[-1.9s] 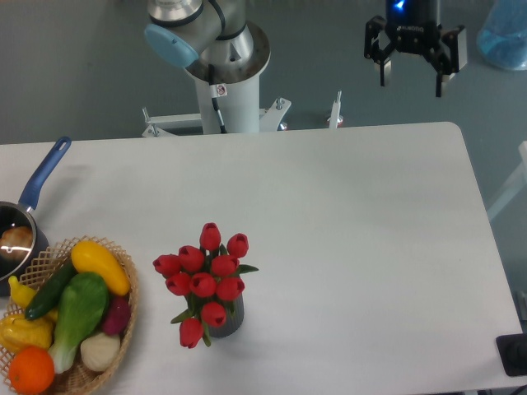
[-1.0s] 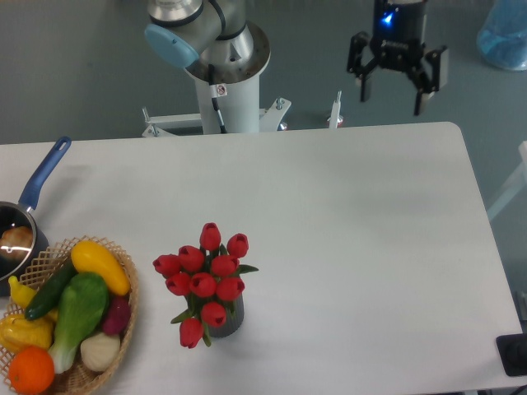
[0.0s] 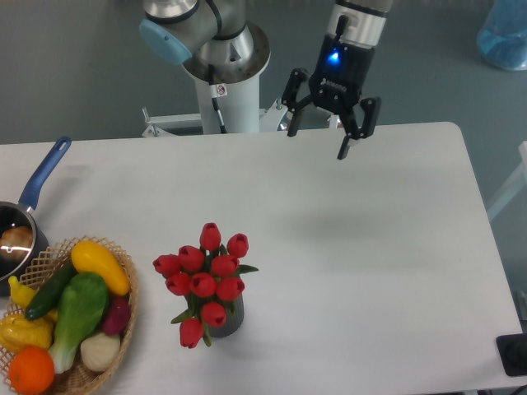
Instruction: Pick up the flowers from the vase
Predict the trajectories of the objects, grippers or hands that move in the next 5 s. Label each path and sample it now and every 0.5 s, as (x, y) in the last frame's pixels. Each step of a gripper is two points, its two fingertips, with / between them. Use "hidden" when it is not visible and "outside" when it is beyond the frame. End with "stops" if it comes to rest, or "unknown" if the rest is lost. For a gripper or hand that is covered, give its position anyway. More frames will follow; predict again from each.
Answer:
gripper: (338, 157)/(292, 136) (303, 185)/(261, 159) (279, 224)/(238, 195) (274, 241)/(229, 210) (270, 250)/(226, 219) (265, 262)/(221, 230) (260, 277)/(218, 244) (255, 280)/(213, 246) (248, 282)/(208, 247) (240, 285)/(201, 250) (231, 293)/(193, 256)

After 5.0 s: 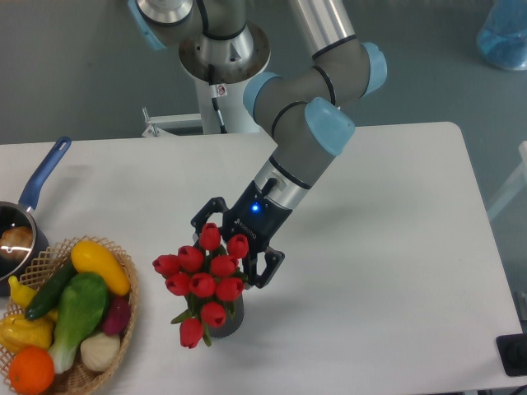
red tulip bouquet: (205, 285) (202, 285) (197, 286) (192, 284) (190, 286) (192, 284) (194, 279) (202, 264) (213, 244) (225, 225) (237, 206)
gripper: (231, 293)/(193, 256) (228, 295)/(190, 258) (221, 297)/(185, 261) (211, 296)/(185, 269) (205, 293)/(187, 273) (203, 290)/(190, 276) (203, 286)/(190, 272) (208, 273)/(194, 259) (218, 258)/(203, 243) (227, 241)/(211, 226) (236, 223)/(219, 207)

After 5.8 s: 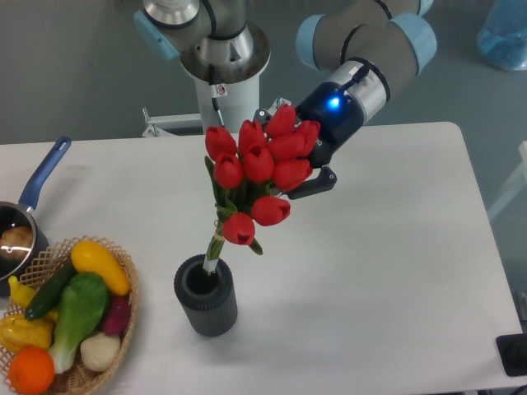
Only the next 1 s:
red tulip bouquet: (257, 177) (284, 171) (311, 165)
gripper: (252, 204)/(235, 188) (267, 200)/(249, 184) (311, 191)/(291, 176)

